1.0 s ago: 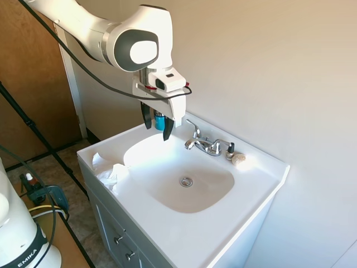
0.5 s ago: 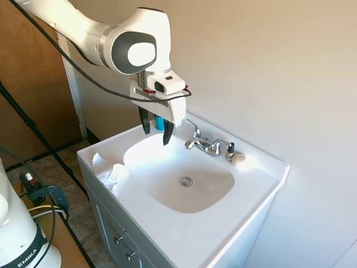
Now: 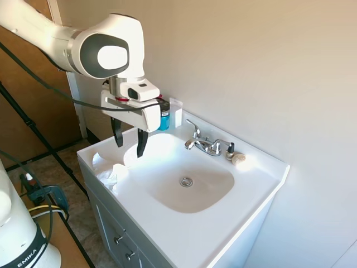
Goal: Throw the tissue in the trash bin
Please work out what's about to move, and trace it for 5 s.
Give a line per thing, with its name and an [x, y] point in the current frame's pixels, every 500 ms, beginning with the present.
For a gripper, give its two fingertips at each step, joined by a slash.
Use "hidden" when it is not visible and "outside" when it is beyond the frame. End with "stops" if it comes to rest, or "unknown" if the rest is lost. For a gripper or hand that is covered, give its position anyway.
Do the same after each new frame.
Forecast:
crumpled white tissue: [110, 172] [110, 172] [110, 172] [110, 172] [110, 172] [112, 164] [116, 152] [115, 136] [105, 119] [104, 120] hidden
gripper: [140, 154]/[122, 145] [125, 156]/[106, 148] [119, 170]/[100, 162] [121, 177]/[103, 168] [122, 174]/[107, 166] [118, 173]/[110, 169] [117, 168]/[115, 167] [116, 130]/[116, 130] [106, 113]/[106, 113] [105, 118]/[105, 118] [108, 125]/[108, 125]

